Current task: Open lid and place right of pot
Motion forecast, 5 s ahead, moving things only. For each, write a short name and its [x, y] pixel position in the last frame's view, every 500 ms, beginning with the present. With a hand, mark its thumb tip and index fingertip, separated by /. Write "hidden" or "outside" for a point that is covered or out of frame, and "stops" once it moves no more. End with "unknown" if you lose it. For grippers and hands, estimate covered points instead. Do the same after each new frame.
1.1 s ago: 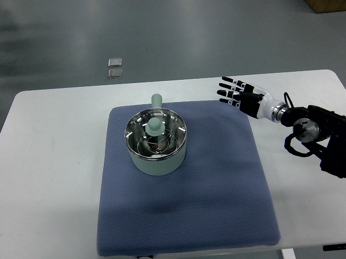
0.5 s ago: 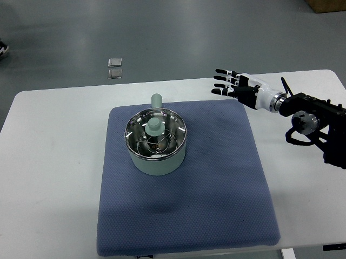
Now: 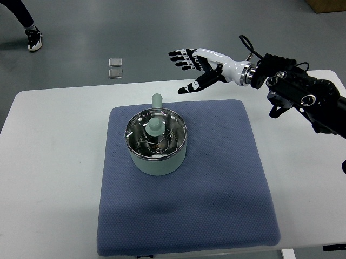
glass lid with green knob: [156, 133] [156, 133] [155, 133] [155, 132] [154, 132] [154, 130] [158, 124] [161, 115] [192, 114] [216, 132] [216, 139]
black and white robot hand: [178, 92]/[169, 54] [160, 121]/[123, 96] [156, 125]/[118, 114] [159, 126]/[132, 122] [159, 125]/[138, 123] [160, 123]/[144, 122] [165, 116]/[149, 114] [170, 106]/[155, 104] [201, 106]/[187, 103] [221, 120]/[203, 105] [216, 120]/[190, 87]

